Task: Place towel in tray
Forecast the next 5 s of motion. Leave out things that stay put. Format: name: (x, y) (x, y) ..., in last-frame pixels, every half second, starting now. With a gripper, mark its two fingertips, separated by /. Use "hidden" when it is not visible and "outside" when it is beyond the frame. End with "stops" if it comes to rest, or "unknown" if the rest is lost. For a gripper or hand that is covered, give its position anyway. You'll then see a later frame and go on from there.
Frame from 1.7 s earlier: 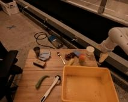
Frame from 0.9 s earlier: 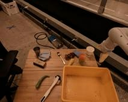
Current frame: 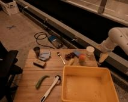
robot's right gripper: (99, 62)/(96, 49) (100, 61)/(96, 49) (99, 57)/(94, 44) (86, 57)/(79, 45) (83, 58)/(76, 45) (81, 56)/(74, 43) (69, 56)/(61, 44) (61, 57)/(52, 46) (61, 57)/(52, 46) (54, 58)/(45, 47) (49, 59)/(41, 49)

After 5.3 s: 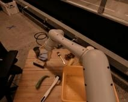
blue-gray towel: (45, 56) (45, 56) (45, 56) (45, 56) (45, 56) (44, 56) (44, 56) (44, 55) (48, 54) (55, 53) (63, 57)
robot's right gripper: (48, 59)/(39, 50) (47, 61)/(39, 52) (47, 61)/(39, 52) (49, 61)/(43, 52) (49, 61)/(45, 51) (49, 61)/(45, 51) (45, 60)/(43, 53) (45, 57)/(44, 56) (47, 54)/(47, 53) (56, 53)/(56, 52) (65, 58)/(65, 57)

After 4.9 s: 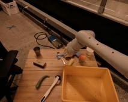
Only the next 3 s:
blue-gray towel: (62, 56) (69, 64) (74, 71) (75, 73) (75, 73) (79, 75) (79, 75)
robot's right gripper: (63, 56)/(63, 56) (71, 65)/(70, 64) (76, 74)/(76, 72) (76, 74)/(76, 72) (76, 73)/(76, 72) (80, 80)/(79, 71) (80, 80)/(79, 71)

